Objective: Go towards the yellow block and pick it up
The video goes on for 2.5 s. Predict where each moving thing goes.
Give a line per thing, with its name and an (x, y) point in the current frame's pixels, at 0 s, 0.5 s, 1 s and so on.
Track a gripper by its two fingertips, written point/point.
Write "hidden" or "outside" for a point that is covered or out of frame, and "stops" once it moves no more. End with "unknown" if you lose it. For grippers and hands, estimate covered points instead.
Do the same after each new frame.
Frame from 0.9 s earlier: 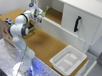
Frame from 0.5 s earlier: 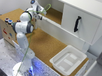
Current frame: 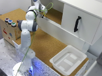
gripper: (45, 13)/(41, 11) (46, 14)/(41, 12) (47, 13)/(43, 12) (47, 13)/(43, 12) (46, 13)/(45, 12) (46, 11)/(44, 11)

